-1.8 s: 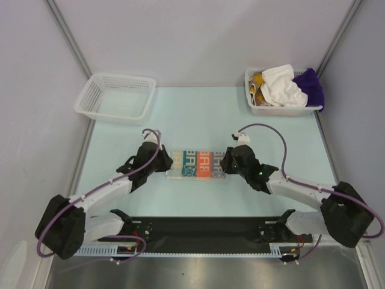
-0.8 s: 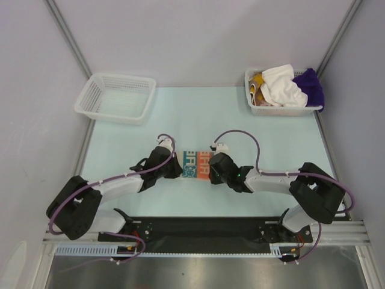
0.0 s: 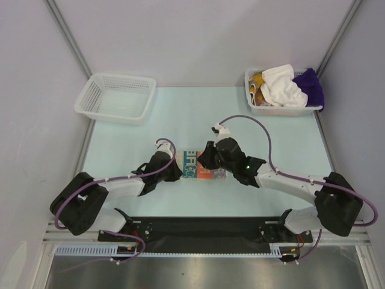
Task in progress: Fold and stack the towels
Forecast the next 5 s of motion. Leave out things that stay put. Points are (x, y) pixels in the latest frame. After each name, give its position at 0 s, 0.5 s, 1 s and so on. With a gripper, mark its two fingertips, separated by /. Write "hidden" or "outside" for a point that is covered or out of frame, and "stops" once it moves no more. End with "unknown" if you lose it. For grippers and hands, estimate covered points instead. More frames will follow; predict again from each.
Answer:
folded striped towel with letters: (197, 165) (197, 165) (198, 165) (199, 165) (201, 165) (201, 164) (200, 161) (192, 149) (184, 136) (174, 116) (163, 97)
robot's left gripper: (181, 173)/(182, 173) (181, 173)/(182, 173) (181, 173)/(182, 173) (169, 165)/(178, 164) (163, 172)/(175, 169) (177, 165)/(181, 163) (178, 160)/(178, 160) (171, 139)/(171, 139) (167, 119)/(167, 119) (160, 94)/(160, 94) (147, 82)/(147, 82)
robot's right gripper: (198, 159)/(199, 159) (195, 175)/(195, 175) (219, 176)/(219, 176) (226, 174)/(227, 174) (227, 174)/(228, 174) (228, 174)/(228, 174) (226, 169)/(230, 171) (226, 150)/(230, 152) (226, 143)/(230, 144) (225, 144)/(230, 144) (222, 147)/(226, 147)

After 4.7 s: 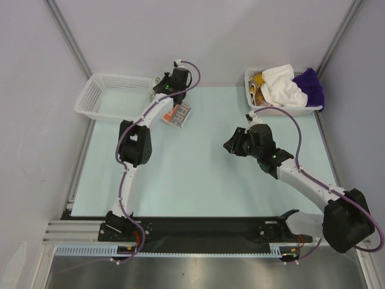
folded striped towel with letters: (170, 107) (158, 90) (149, 87) (146, 88) (144, 87) (139, 87) (129, 89) (119, 98) (115, 102) stops
robot's left gripper: (155, 89)/(155, 89) (144, 77)/(144, 77) (131, 73)/(131, 73) (128, 91)/(128, 91) (124, 84)/(124, 84) (118, 86)/(118, 86) (109, 87)/(109, 87) (96, 92)/(105, 95) (94, 84)/(111, 86) (130, 72)/(149, 73) (148, 108)/(169, 107)
robot's right gripper: (224, 145)/(229, 146) (221, 147)/(226, 148) (217, 151)/(222, 151) (215, 152)/(219, 152) (215, 152)/(219, 152) (214, 152)/(219, 152) (214, 153)/(218, 152) (213, 153)/(217, 153) (212, 153)/(216, 153) (214, 147)/(218, 147) (224, 138)/(229, 138)

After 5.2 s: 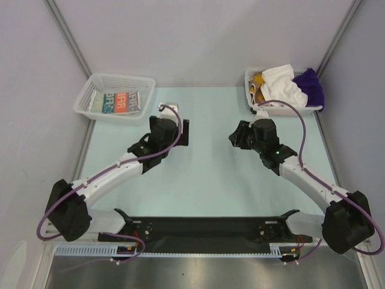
white towel: (282, 88) (282, 88) (284, 88) (286, 88) (288, 88) (261, 105) (226, 127) (225, 151) stops
robot's left gripper: (164, 129)/(185, 131) (158, 145)/(179, 148) (149, 146)/(171, 150) (150, 147)/(171, 151) (151, 147)/(172, 151) (151, 146)/(172, 150) (156, 143)/(177, 144) (175, 151)/(193, 153) (198, 168)/(212, 172) (209, 169)/(224, 177) (211, 169)/(213, 170)
robot's right gripper: (230, 137)/(237, 137) (260, 96)/(269, 100) (265, 80)/(273, 83) (267, 90)/(274, 92) (274, 90)/(274, 90) (276, 54)/(276, 54) (230, 79)/(230, 79) (220, 126)/(228, 126) (236, 146)/(241, 147) (236, 154)/(240, 154) (238, 153)/(242, 153)

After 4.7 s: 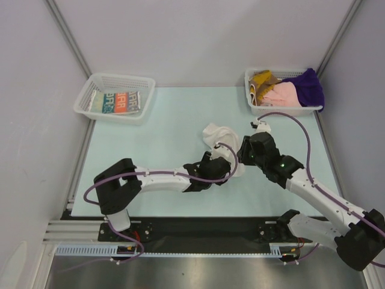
white towel: (224, 151) (224, 151) (220, 156) (220, 155) (220, 131) (223, 129) (222, 130) (205, 129) (208, 113) (211, 123) (199, 136)
robot's left gripper: (209, 167)/(220, 173) (205, 172)/(205, 172) (196, 182)/(196, 182) (196, 179)/(196, 179) (189, 114)/(189, 114) (177, 94)/(177, 94) (158, 81)/(158, 81) (153, 50)/(153, 50) (147, 64)/(147, 64) (143, 64)/(143, 64) (156, 41)/(156, 41)
robot's right gripper: (238, 154)/(242, 154) (231, 152)/(235, 152) (206, 141)/(214, 140) (216, 142)/(217, 142) (235, 91)/(235, 91) (257, 82)/(257, 82) (266, 76)/(266, 76) (238, 47)/(238, 47) (260, 52)/(260, 52) (261, 56)/(261, 56) (231, 42)/(231, 42)

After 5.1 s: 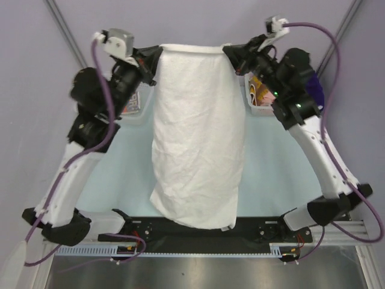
white towel: (197, 138) (195, 155) (195, 160) (195, 168) stops
robot's left gripper: (161, 46)/(161, 46) (172, 83)/(172, 83) (172, 88)/(172, 88) (165, 116)/(165, 116) (162, 146)/(163, 145) (164, 146)/(165, 145) (164, 145)/(166, 144) (165, 145)/(166, 145) (165, 145)/(166, 145) (166, 145)/(167, 144) (164, 138)/(165, 138)
robot's right gripper: (225, 47)/(225, 47) (208, 83)/(208, 83) (208, 97)/(208, 97) (206, 122)/(206, 122) (204, 131)/(211, 131) (195, 126)/(198, 125) (193, 133)/(198, 132) (191, 133)/(196, 132) (190, 132)/(194, 131) (193, 133)/(193, 133) (206, 122)/(206, 122)

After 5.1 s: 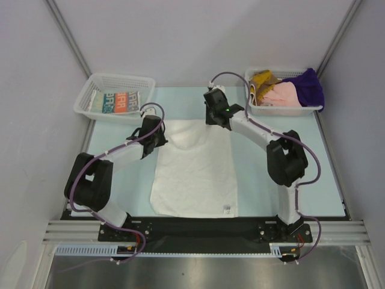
white towel: (194, 170) (194, 171) (194, 155) (194, 138) (194, 124) (196, 103) (198, 102) (199, 107) (203, 109) (198, 141) (194, 123)
robot's left gripper: (163, 139)/(163, 139) (157, 135)/(157, 135) (155, 87)/(155, 87) (158, 64)/(158, 64) (159, 58)/(159, 58) (135, 43)/(135, 43) (123, 49)/(123, 49) (115, 58)/(115, 58) (116, 44)/(116, 44) (165, 58)/(165, 58) (171, 56)/(171, 56)
robot's right gripper: (210, 120)/(210, 120) (226, 133)/(226, 133) (233, 80)/(233, 80) (237, 70)/(237, 70) (241, 59)/(241, 59) (262, 37)/(262, 37) (279, 45)/(279, 45) (292, 50)/(292, 50) (294, 36)/(294, 36) (240, 64)/(240, 64) (234, 61)/(234, 61)

